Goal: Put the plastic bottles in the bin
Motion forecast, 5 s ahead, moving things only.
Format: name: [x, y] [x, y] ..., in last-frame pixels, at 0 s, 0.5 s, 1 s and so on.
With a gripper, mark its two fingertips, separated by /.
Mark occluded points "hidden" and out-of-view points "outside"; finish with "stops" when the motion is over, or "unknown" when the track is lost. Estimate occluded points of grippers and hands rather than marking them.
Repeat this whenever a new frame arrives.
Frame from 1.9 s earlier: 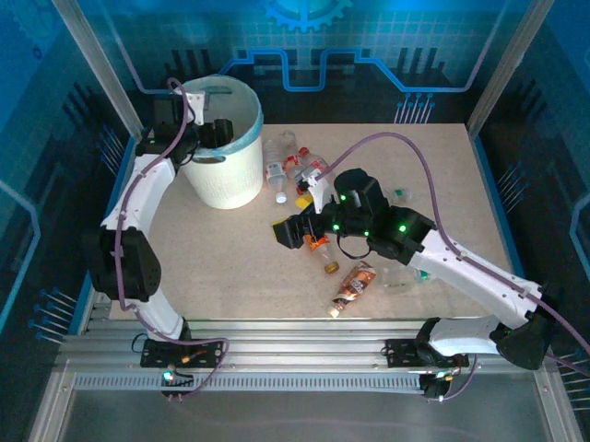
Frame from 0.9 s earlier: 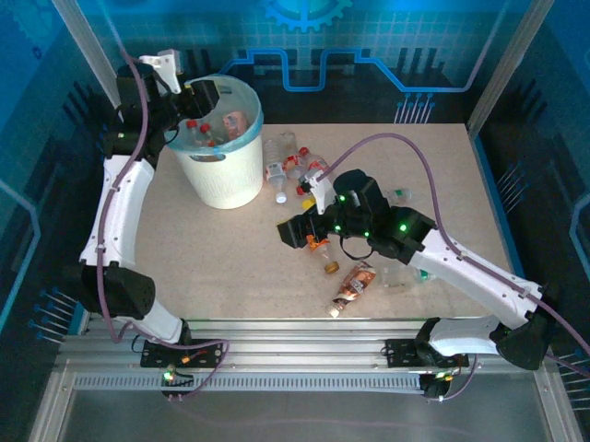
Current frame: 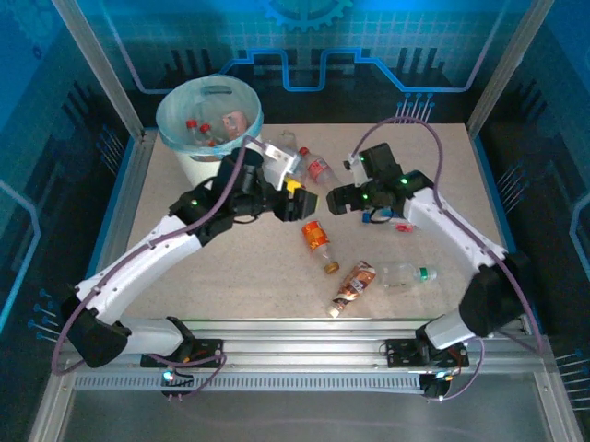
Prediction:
clear bottle with red label and red cap: [322, 174] [322, 174] [324, 172] [329, 168] [338, 172] [340, 186] [331, 195] [330, 197] [292, 165] [248, 128] [204, 91]
robot's left gripper: [299, 186]/[317, 197] [292, 211]/[314, 217] [281, 209]/[304, 214] [279, 207]/[302, 212] [277, 198]/[302, 203] [290, 171]/[314, 169] [308, 162]/[325, 159] [312, 158]/[322, 157] [310, 156]/[319, 154] [277, 129]/[287, 129] [165, 50]/[177, 46]
robot's right gripper: [334, 202]/[363, 194] [321, 188]/[347, 178] [324, 195]/[341, 186] [334, 188]/[348, 182] [343, 193]/[356, 189] [341, 210]/[353, 207] [336, 221]/[346, 217] [335, 225]/[344, 219] [329, 229]/[343, 219] [326, 222]/[344, 207] [283, 207]/[301, 188]

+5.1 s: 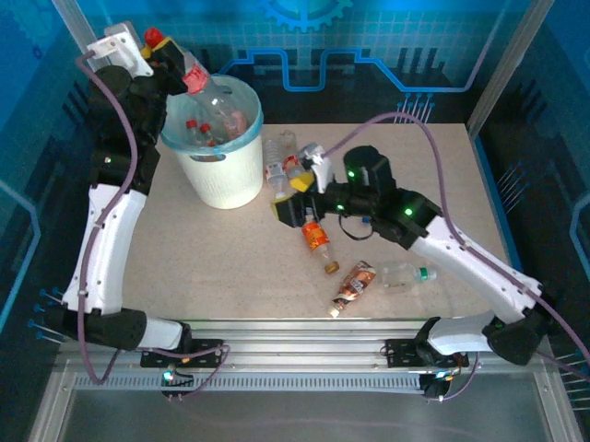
clear bottle with red label and red cap: [198, 87] [203, 100] [208, 113] [213, 126] [215, 127] [217, 123] [218, 114] [219, 121] [220, 128] [220, 134] [216, 138]
robot's left gripper: [156, 45]/[168, 41] [168, 69]/[179, 67] [194, 96]/[204, 95] [202, 98]/[211, 98] [203, 98]/[212, 98] [206, 96]/[215, 96] [207, 83]/[216, 84] [221, 112]/[230, 113] [225, 116]/[236, 118] [196, 81]/[222, 82] [236, 143]/[257, 152]
robot's right gripper: [274, 203]/[292, 184] [224, 165]/[247, 149] [231, 187]/[253, 172] [240, 193]/[263, 179] [247, 190]/[270, 176] [247, 189]/[269, 176] [247, 189]/[269, 176] [249, 192]/[271, 179] [250, 193]/[273, 181] [267, 194]/[291, 180] [341, 218]/[369, 211]

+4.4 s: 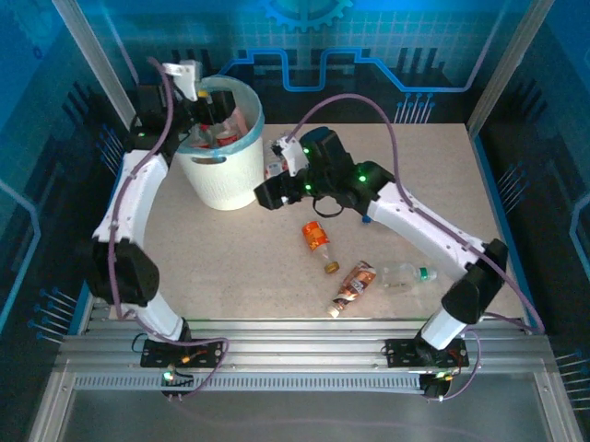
clear bottle with green neck band and white cap: [406, 275] [406, 275] [406, 275] [406, 275] [405, 273] [407, 269] [414, 266] [416, 243] [392, 225] [340, 234] [327, 240]
robot's left gripper: [207, 95]/[231, 95] [224, 120]/[247, 129] [279, 207]/[293, 227] [318, 247]/[327, 273] [317, 245]/[327, 272] [314, 242]/[325, 270] [313, 240]/[324, 268] [305, 228]/[322, 253] [293, 194]/[314, 207] [313, 204]/[328, 216] [320, 211]/[329, 220]
robot's right gripper: [258, 193]/[281, 180] [328, 209]/[356, 200] [374, 247]/[409, 249] [394, 264]/[421, 287] [390, 259]/[408, 288] [388, 256]/[402, 281] [390, 258]/[401, 279] [402, 241]/[412, 258] [374, 222]/[386, 226] [333, 247]/[341, 234] [322, 259]/[328, 243]

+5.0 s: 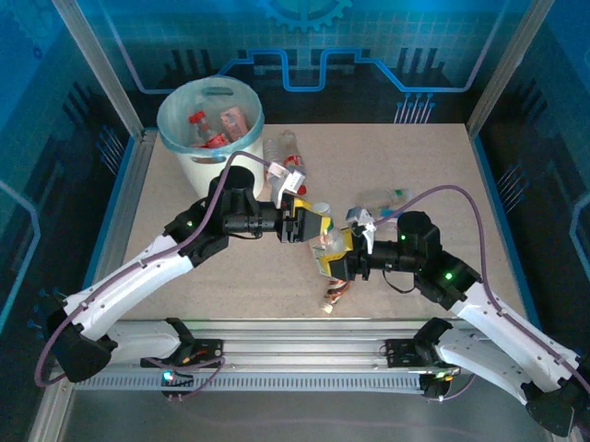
clear bottle with green neck band and white cap: [327, 240] [318, 236] [261, 156] [218, 100] [232, 119] [237, 125] [240, 128] stops
robot's left gripper: [320, 211]/[329, 220] [314, 207]/[320, 214] [241, 129]/[256, 136] [195, 64]/[211, 63] [227, 108]/[239, 106] [225, 109]/[246, 106] [213, 98]/[235, 96] [246, 171]/[270, 189] [249, 195]/[269, 218] [253, 201]/[272, 226] [255, 201]/[275, 225]
robot's right gripper: [322, 259]/[328, 243] [313, 256]/[322, 235] [314, 239]/[335, 215] [312, 227]/[335, 205] [314, 227]/[337, 205] [315, 227]/[340, 205] [332, 226]/[364, 216] [334, 274]/[369, 270] [331, 285]/[358, 284] [328, 288]/[352, 290] [345, 291]/[360, 295]

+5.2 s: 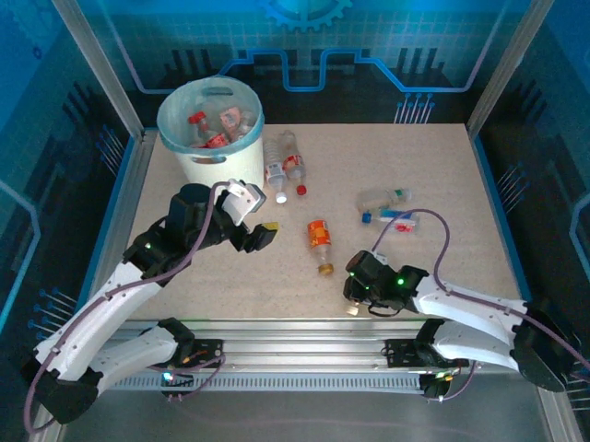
brown coffee bottle: [359, 281] [359, 244] [327, 226] [319, 222] [292, 177] [259, 149] [227, 140] [202, 133] [201, 133] hidden hidden
robot's left gripper: [256, 199]/[276, 224] [273, 191]/[294, 204] [315, 198]/[329, 209] [320, 200]/[329, 209] [302, 174]/[315, 182] [206, 85]/[225, 85] [179, 89]/[195, 85] [186, 107]/[208, 101] [187, 108]/[208, 101] [229, 89]/[254, 93] [288, 176]/[307, 196]
robot's right gripper: [350, 288]/[363, 292] [347, 254]/[360, 253] [313, 239]/[322, 232] [307, 242]/[319, 229] [309, 238]/[330, 220] [303, 228]/[324, 210] [287, 232]/[306, 214] [281, 231]/[301, 212] [285, 231]/[307, 213] [324, 210]/[354, 203] [317, 237]/[345, 232]

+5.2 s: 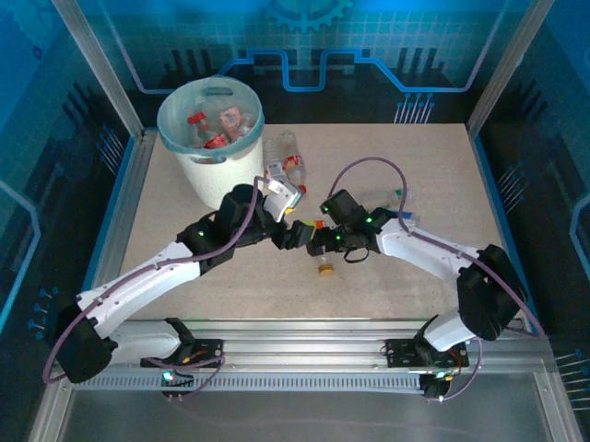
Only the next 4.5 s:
orange-labelled bottle with gold cap: [321, 245] [321, 245] [318, 231] [316, 216] [312, 222] [299, 202] [223, 109] [227, 113] [233, 124] [235, 133]
robot's left gripper: [296, 207]/[314, 224] [272, 219]/[296, 227] [264, 214]/[290, 221] [274, 195]/[300, 198] [301, 201]/[315, 202] [285, 180]/[298, 179] [202, 93]/[221, 92] [207, 98]/[226, 96] [213, 116]/[242, 115] [219, 104]/[242, 103]
robot's right gripper: [313, 245]/[340, 240] [314, 257]/[335, 253] [318, 249]/[334, 246] [313, 234]/[327, 227] [308, 240]/[321, 230] [307, 237]/[334, 220] [304, 222]/[335, 205] [294, 215]/[324, 197] [289, 211]/[319, 193] [283, 206]/[313, 188]

